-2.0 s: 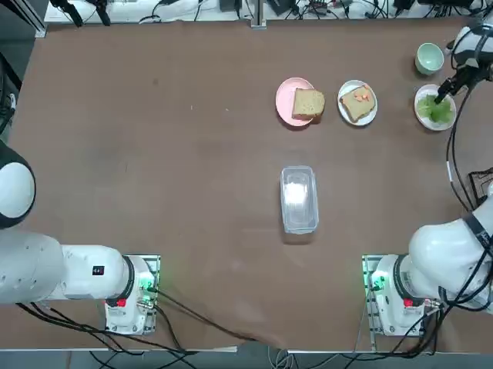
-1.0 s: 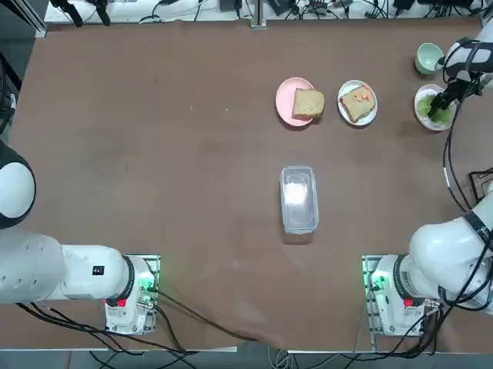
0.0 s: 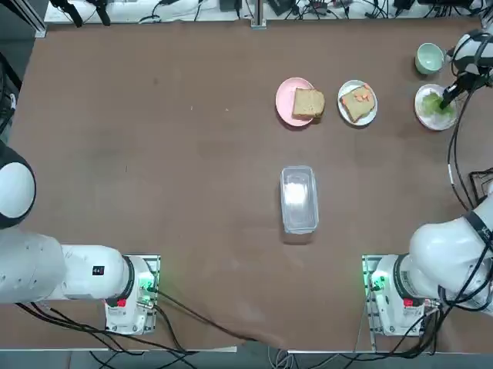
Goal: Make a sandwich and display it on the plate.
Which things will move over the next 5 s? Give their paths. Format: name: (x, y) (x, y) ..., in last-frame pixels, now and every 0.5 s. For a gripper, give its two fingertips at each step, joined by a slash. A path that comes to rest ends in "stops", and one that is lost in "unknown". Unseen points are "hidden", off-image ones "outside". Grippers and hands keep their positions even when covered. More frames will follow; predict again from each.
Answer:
green lettuce leaf: (437, 105) (421, 89) (405, 73) (390, 69) (374, 76) (358, 84) (362, 86) (361, 91) (361, 92) (363, 98) (363, 98)
right gripper: (441, 108)/(444, 106) (424, 92)/(427, 91) (408, 77)/(411, 75) (392, 72)/(395, 71) (377, 79)/(380, 77) (361, 85)/(364, 84) (364, 88)/(367, 86) (365, 92)/(368, 91) (365, 94)/(368, 92) (361, 95)/(374, 85) (364, 78)/(381, 67)

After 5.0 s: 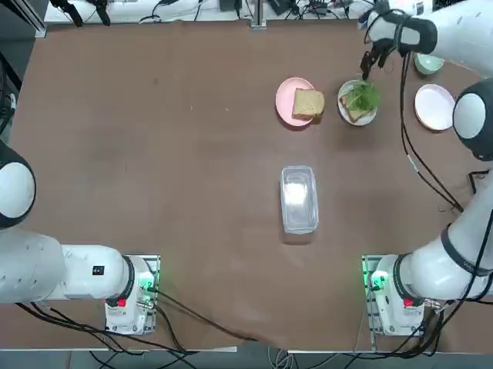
right gripper: (364, 78)/(381, 67) (353, 60)/(371, 58) (334, 65)/(354, 68) (327, 74)/(344, 78) (319, 88)/(337, 94) (316, 93)/(333, 99) (314, 96)/(330, 103) (313, 98)/(326, 104) (314, 100)/(322, 105) (315, 100)/(320, 104) (317, 95)/(321, 98)

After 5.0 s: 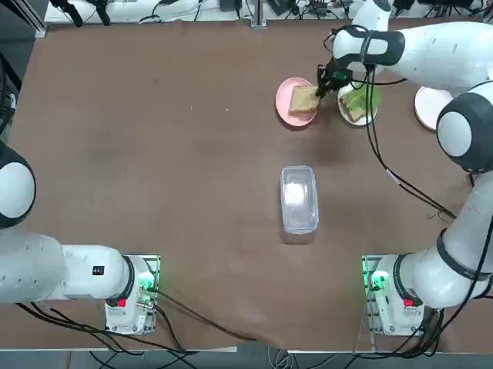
plain bread slice: (305, 100) (307, 80) (325, 66) (347, 71) (359, 81) (362, 86) (365, 89) (367, 91) (366, 91) (365, 93) (364, 97)
right gripper: (317, 95)/(321, 98) (320, 75)/(324, 78) (339, 59)/(343, 62) (361, 59)/(365, 61) (372, 67)/(376, 69) (376, 72)/(379, 73) (378, 74)/(380, 76) (379, 76)/(381, 78) (378, 77)/(381, 78) (378, 79)/(380, 80) (376, 82)/(379, 84)

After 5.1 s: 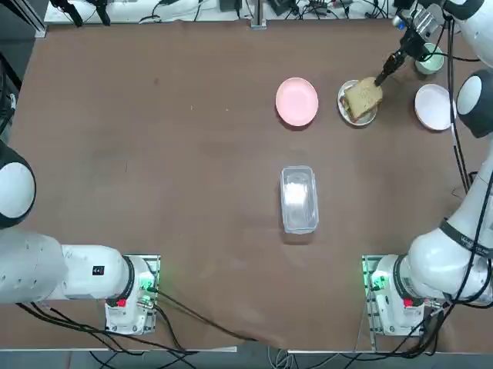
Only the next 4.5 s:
right gripper: (376, 83)/(378, 85) (374, 85)/(377, 87) (374, 80)/(380, 82) (387, 59)/(396, 59) (400, 38)/(412, 36) outside outside outside (424, 16)/(453, 17) (428, 18)/(457, 19)

